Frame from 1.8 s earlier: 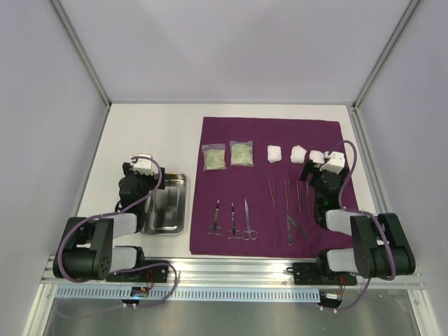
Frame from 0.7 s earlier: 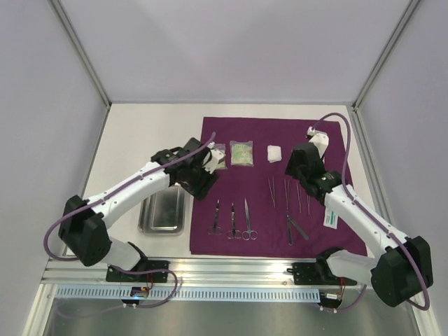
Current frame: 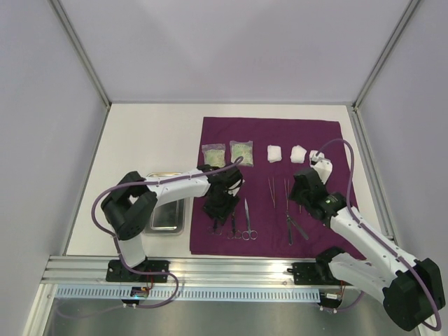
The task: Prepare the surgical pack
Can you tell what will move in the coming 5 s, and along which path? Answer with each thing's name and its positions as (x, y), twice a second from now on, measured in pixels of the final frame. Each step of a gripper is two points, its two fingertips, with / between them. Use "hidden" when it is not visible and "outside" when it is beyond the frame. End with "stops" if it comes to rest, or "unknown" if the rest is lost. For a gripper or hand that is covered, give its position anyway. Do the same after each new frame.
small steel scissors: (216, 220) (216, 220) (214, 218) (213, 216) (189, 201) (167, 192) (160, 209) (157, 211) stops
robot's left gripper: (214, 218)/(224, 224) (214, 219)/(221, 224) (215, 220)/(215, 220) (216, 219)/(216, 219) (214, 212)/(214, 212) (165, 197)/(165, 197) (159, 211)/(159, 211) (157, 212)/(157, 212) (154, 206)/(163, 206) (131, 178)/(149, 184) (115, 202)/(136, 209)
robot's right gripper: (295, 192)/(307, 196) (295, 193)/(307, 197) (295, 194)/(308, 197) (295, 194)/(308, 197) (295, 193)/(307, 197) (290, 188)/(301, 191) (290, 188)/(301, 191) (286, 188)/(297, 191) (274, 183)/(287, 185) (234, 197)/(247, 196) (228, 218)/(240, 215)

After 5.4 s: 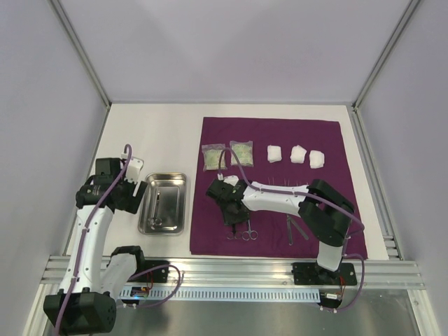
small steel scissors: (234, 224) (234, 223) (233, 223) (227, 219) (201, 210) (163, 204) (155, 209) (153, 211) stops
robot's right gripper: (230, 224)/(239, 222) (233, 223)/(235, 223) (233, 223)/(234, 223) (228, 221)/(229, 220) (200, 204)/(202, 204) (160, 203)/(162, 203) (151, 209)/(153, 210) (153, 210)/(154, 210) (151, 210)/(156, 211) (161, 197)/(167, 197) (231, 209)/(240, 207)

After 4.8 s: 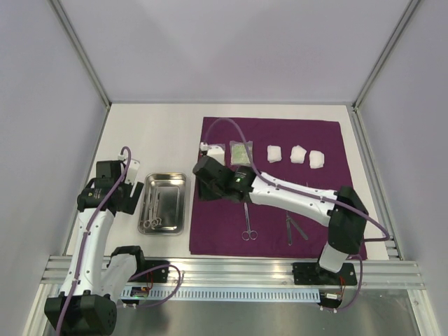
long steel scissors: (248, 223) (248, 223) (248, 223) (248, 221) (248, 221) (246, 219) (210, 206) (165, 204) (151, 208) stops
robot's right gripper: (199, 194)/(209, 192) (241, 217)/(250, 215) (244, 220)/(250, 219) (248, 220)/(249, 220) (248, 220)/(249, 219) (245, 218)/(246, 218) (218, 207)/(219, 207) (161, 199)/(162, 199) (155, 208)/(156, 208) (155, 208)/(159, 209) (151, 198)/(160, 198)

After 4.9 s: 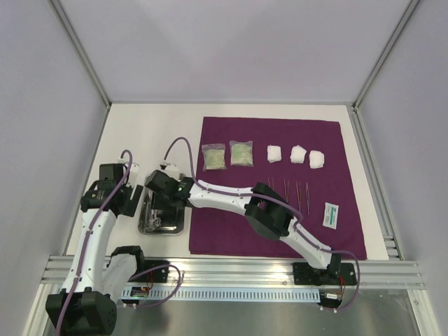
robot's left gripper: (106, 204)/(128, 209) (107, 199)/(129, 205) (124, 181)/(143, 187) (132, 180)/(150, 185) (124, 179)/(144, 185) (121, 175)/(140, 182) (122, 171)/(141, 178) stops
robot's right gripper: (154, 206)/(161, 206) (193, 185)/(201, 184) (283, 205)/(291, 205) (293, 225)/(300, 225) (280, 202)/(294, 197) (287, 206)/(300, 195) (301, 230)/(310, 215) (295, 232)/(301, 221) (295, 229)/(299, 222) (296, 225)/(297, 224) (294, 225)/(296, 222)

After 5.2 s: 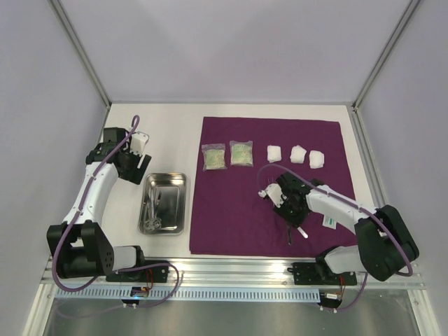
flat steel scalpel handle: (298, 228) (298, 225) (297, 223) (295, 222) (281, 204) (257, 193) (221, 197) (184, 201) (172, 205) stops
robot's left gripper: (120, 172)/(139, 179) (120, 172)/(139, 179) (120, 172)/(139, 179) (120, 172)/(139, 179) (119, 173)/(137, 180) (115, 176)/(134, 183) (103, 181)/(124, 188) (101, 189)/(122, 196) stops
robot's right gripper: (293, 226)/(295, 222) (293, 223)/(295, 220) (293, 220)/(293, 219) (291, 220)/(291, 219) (280, 200)/(280, 200) (260, 187)/(260, 187) (169, 182)/(169, 182) (158, 198)/(158, 198) (161, 206)/(161, 206) stops

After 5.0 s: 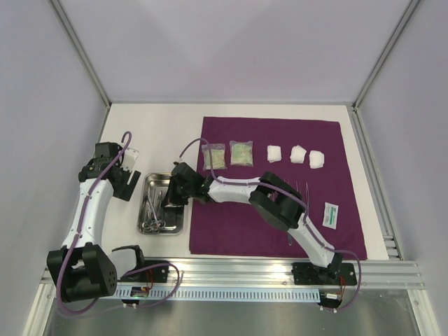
flat steel scalpel handle: (172, 206) (167, 205) (162, 205) (160, 206) (158, 207) stops
robot's right gripper: (163, 205)/(163, 205) (165, 200)/(165, 200) (162, 205)/(162, 205) (164, 205)/(165, 206) (162, 198)/(166, 199) (202, 174)/(216, 172) (281, 231)/(293, 232) (284, 232)/(293, 233) (285, 230)/(291, 230) (286, 229)/(286, 229) (283, 226)/(286, 226)

